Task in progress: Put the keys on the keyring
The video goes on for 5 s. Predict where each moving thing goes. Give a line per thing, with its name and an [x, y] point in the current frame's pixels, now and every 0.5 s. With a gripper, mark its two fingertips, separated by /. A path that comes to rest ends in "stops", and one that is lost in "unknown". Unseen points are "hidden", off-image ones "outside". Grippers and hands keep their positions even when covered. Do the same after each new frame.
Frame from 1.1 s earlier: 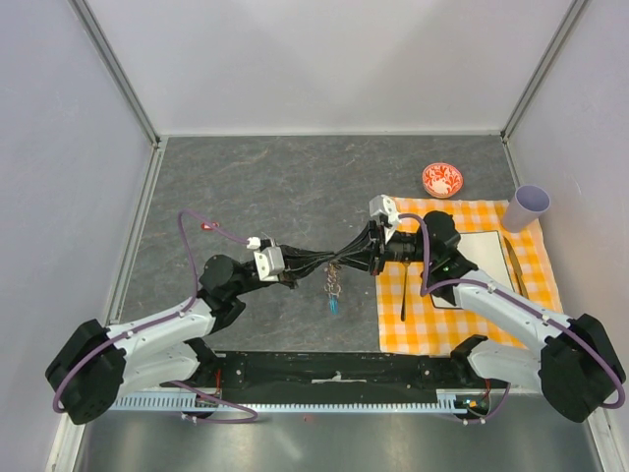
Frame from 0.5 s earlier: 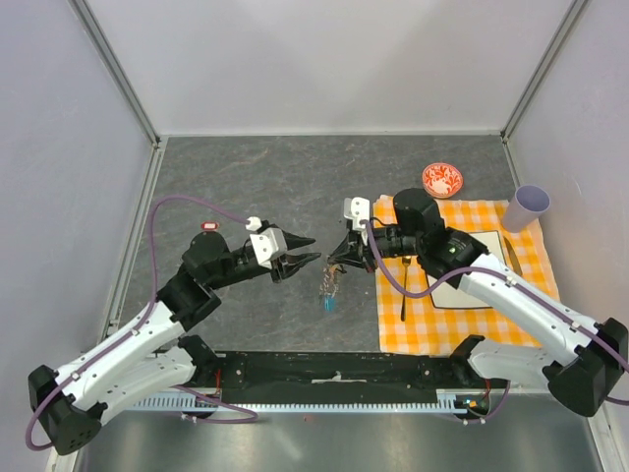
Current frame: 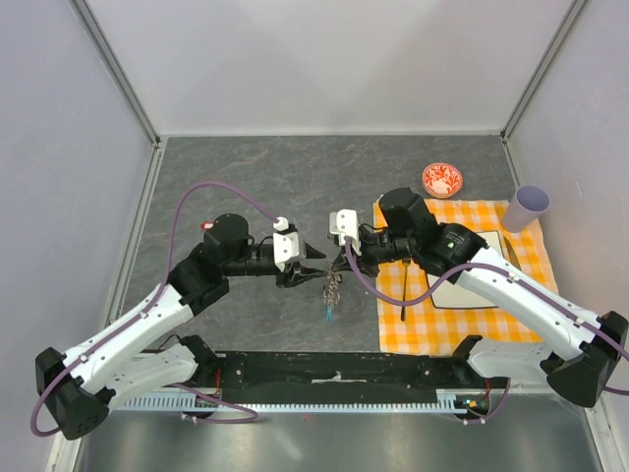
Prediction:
large keyring with blue grip and keys: [331, 293] [331, 292] [332, 291] [327, 288] [329, 278] [333, 272] [329, 273] [333, 276] [338, 279] [334, 284] [332, 286]
robot's left gripper: [326, 257]/[328, 272] [331, 263]/[332, 272] [333, 267]/[333, 267] [325, 262]/[325, 262] [327, 255]/[327, 255] [328, 244]/[328, 244] [328, 244]/[328, 244] [326, 251]/[327, 252] [328, 241]/[332, 253] [328, 245]/[333, 259] [333, 260]/[333, 260]
robot's right gripper: [332, 266]/[332, 266] [333, 268]/[333, 268] [333, 268]/[333, 268] [336, 266]/[339, 245] [342, 261]/[346, 249] [336, 249]/[340, 240] [334, 246]/[335, 243] [336, 248]/[336, 248] [335, 255]/[335, 255] stops

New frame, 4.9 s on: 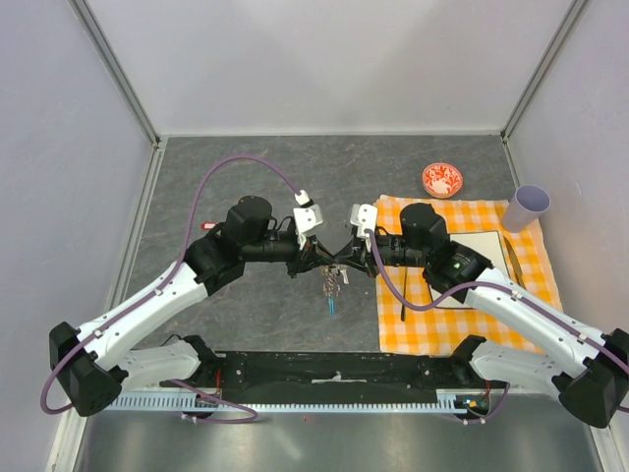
large keyring with blue grip and keys: [332, 286] [331, 286] [330, 284] [330, 285] [325, 282] [322, 282] [306, 255] [322, 241] [321, 262] [317, 271] [317, 271]
robot's left gripper: [333, 258]/[333, 260] [332, 260]/[332, 260] [333, 256]/[333, 256] [334, 256]/[334, 256] [333, 254]/[333, 254] [332, 254]/[332, 254] [301, 227]/[301, 227] [310, 198]/[310, 198] [291, 264]/[291, 264] [252, 228]/[281, 226] [160, 207]/[197, 203]
robot's right gripper: [333, 258]/[333, 258] [333, 258]/[333, 258] [336, 262]/[338, 251] [334, 263]/[336, 255] [333, 258]/[333, 258] [328, 258]/[328, 258] [337, 266]/[351, 239] [353, 246]/[379, 223] [361, 244]/[390, 226] [385, 226]/[418, 221] [467, 190]/[507, 200]

